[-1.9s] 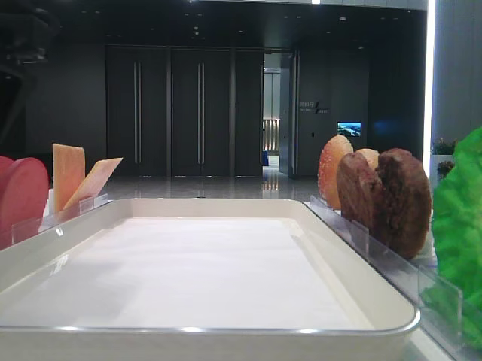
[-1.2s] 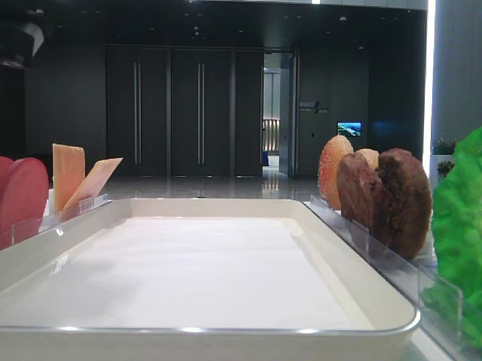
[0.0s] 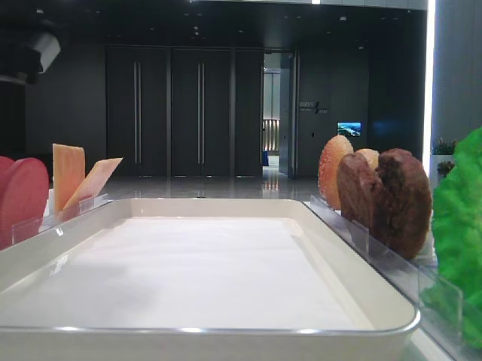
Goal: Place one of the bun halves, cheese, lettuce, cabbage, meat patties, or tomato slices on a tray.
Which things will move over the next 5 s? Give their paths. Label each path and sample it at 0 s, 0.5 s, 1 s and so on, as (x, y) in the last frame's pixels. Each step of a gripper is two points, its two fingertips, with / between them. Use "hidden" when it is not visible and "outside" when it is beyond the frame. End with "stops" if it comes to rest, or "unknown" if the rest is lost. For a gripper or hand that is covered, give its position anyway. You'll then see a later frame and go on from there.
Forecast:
toasted bun half: hidden hidden hidden (61, 69) (111, 107) (141, 152) (170, 205) (170, 215) (170, 225) (172, 233) (176, 240)
robot's left gripper: outside outside outside (49, 28)/(69, 14) (81, 97)/(96, 80) (123, 150)/(135, 134) (154, 197)/(165, 181) (159, 224)/(170, 208) (156, 227)/(167, 212) (156, 241)/(168, 226) (154, 250)/(172, 227)

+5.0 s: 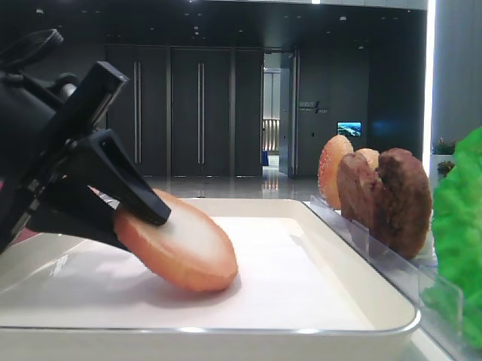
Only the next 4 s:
toasted bun half: (176, 240) (162, 256) (148, 273) stops
robot's left gripper: (154, 250)/(172, 227) (112, 227)/(146, 187) (100, 214)/(144, 163) (84, 132)/(126, 90) outside outside outside outside outside

